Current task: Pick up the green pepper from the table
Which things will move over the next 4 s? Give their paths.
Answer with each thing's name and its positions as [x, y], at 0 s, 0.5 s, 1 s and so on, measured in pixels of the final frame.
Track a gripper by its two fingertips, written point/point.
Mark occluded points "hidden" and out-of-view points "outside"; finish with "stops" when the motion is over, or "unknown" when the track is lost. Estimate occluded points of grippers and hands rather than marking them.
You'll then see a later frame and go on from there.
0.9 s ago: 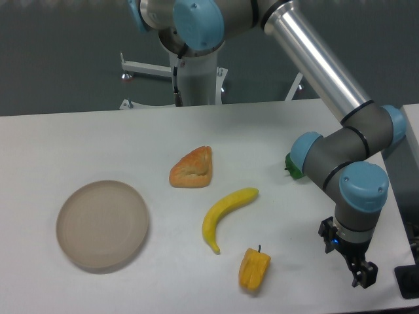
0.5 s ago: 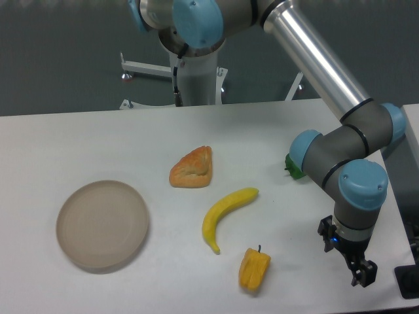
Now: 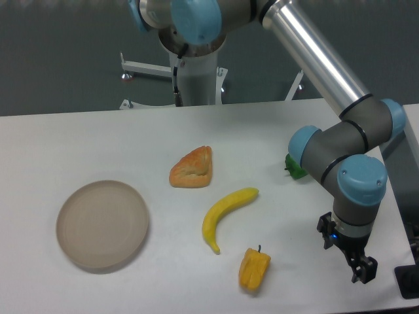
green bell pepper: [303, 163] [303, 163] [303, 163] [303, 163] [303, 163] [303, 163] [303, 163] [305, 164] [315, 166]
gripper: [356, 279]/[330, 248] [349, 248]/[323, 218] [355, 190]/[331, 163] [348, 173]/[327, 146] [329, 168]/[308, 142] [323, 169]/[303, 144] [317, 170]/[296, 145] [311, 168]/[299, 154] [319, 168]/[310, 158]

